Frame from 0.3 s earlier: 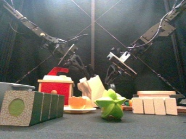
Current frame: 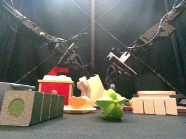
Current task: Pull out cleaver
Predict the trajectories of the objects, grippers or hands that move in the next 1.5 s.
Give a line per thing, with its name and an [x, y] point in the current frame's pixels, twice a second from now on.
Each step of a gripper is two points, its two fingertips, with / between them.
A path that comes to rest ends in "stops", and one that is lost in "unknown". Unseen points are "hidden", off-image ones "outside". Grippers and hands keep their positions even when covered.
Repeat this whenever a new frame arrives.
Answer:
wooden toy cleaver: [86, 82] [82, 77] [83, 74] [83, 72]
wooden knife block: [93, 91] [90, 89] [93, 90] [95, 91]
left gripper: [87, 77]/[86, 76] [84, 70]/[82, 70] [84, 67]/[82, 66] [85, 65]/[82, 64]

